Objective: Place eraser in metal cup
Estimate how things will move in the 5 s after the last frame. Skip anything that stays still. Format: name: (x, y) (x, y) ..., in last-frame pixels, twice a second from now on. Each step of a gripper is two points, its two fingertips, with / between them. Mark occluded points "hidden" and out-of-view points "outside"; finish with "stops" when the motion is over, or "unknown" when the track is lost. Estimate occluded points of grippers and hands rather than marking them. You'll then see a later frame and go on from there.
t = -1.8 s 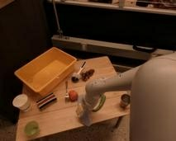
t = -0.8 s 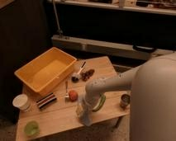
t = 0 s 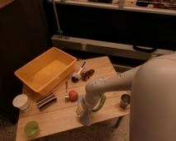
robot's right gripper: (76, 113)/(89, 107) (76, 113)/(89, 107) (77, 110)/(89, 104) (73, 102)/(87, 95) (58, 98)/(71, 89) (53, 100)/(66, 89) (54, 101)/(62, 88) (56, 102)/(60, 86) (53, 102)/(54, 86) (53, 101)/(51, 85) (51, 101)/(45, 88)

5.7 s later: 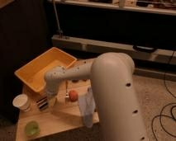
black striped eraser: (46, 101) (46, 102) (47, 101) (59, 98) (78, 97) (94, 94) (104, 89) (109, 87) (118, 87) (127, 89) (128, 93)
robot's right gripper: (48, 107)/(42, 95) (47, 108)/(41, 97) (45, 104)/(44, 101) (56, 98)/(55, 97) (74, 96)/(74, 95) (95, 90)/(95, 89) (103, 86)/(103, 85) (103, 86)/(104, 85) (116, 84)/(116, 83) (124, 87)/(125, 86) (123, 91)/(124, 90)

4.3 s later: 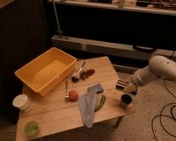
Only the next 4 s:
black striped eraser: (127, 88) (127, 91) (128, 95) (128, 95) (128, 96) stops
robot's right gripper: (123, 85)/(124, 84) (123, 90)/(123, 89) (127, 92)/(127, 91) (127, 92)/(127, 91) (125, 94)/(126, 93) (125, 95)/(125, 94) (123, 98)/(125, 90) (123, 103)/(127, 86) (123, 103)/(127, 86)

